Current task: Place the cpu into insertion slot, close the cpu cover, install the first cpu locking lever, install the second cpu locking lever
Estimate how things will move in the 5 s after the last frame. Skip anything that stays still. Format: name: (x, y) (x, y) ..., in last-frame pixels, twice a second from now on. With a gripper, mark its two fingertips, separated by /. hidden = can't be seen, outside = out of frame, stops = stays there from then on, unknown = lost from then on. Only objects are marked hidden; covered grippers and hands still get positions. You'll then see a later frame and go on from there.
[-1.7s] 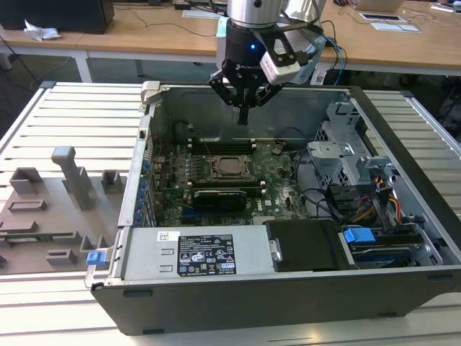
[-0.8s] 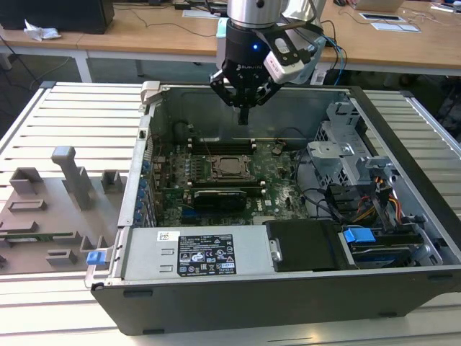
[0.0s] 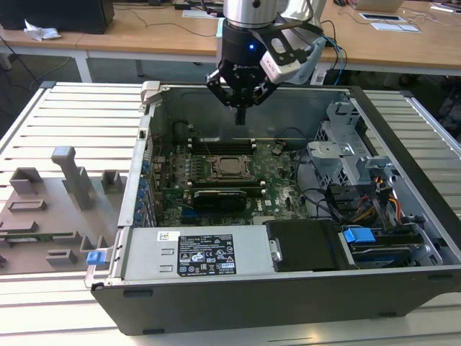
gripper: (239, 124)/(239, 124) (235, 124)/(235, 124) (231, 124)/(230, 124) (225, 124)/(225, 124) (219, 124)/(218, 124) (213, 123)/(212, 123) (207, 124)/(207, 124) (204, 124)/(203, 124) (201, 124)/(200, 124) (197, 125)/(197, 125) (194, 127)/(194, 127)

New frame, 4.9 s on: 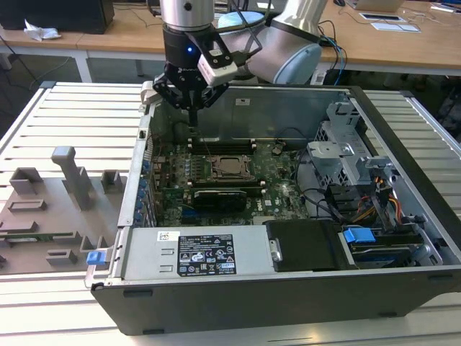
gripper: (194, 126)/(194, 126) (193, 130)/(193, 130) (193, 134)/(193, 134) (193, 136)/(193, 136) (193, 138)/(193, 138) (194, 141)/(193, 141) (194, 143)/(193, 143) (194, 145)/(193, 145) stops

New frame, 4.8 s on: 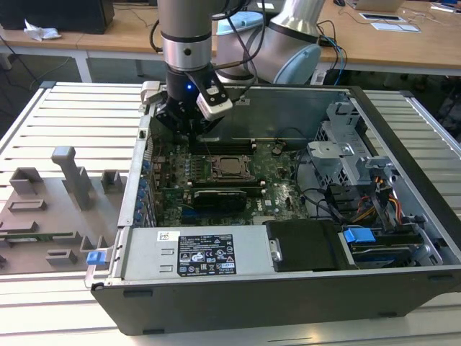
metal CPU locking lever: (205, 143) (205, 143) (205, 143) (205, 143) (209, 143) (215, 144) (223, 148) (226, 150) stops
gripper: (194, 149)/(193, 149) (194, 146)/(194, 146) (194, 143)/(194, 143) (197, 141)/(197, 141) (206, 141)/(205, 141) (210, 140)/(210, 140) (211, 141)/(211, 141) (211, 143)/(211, 143) stops

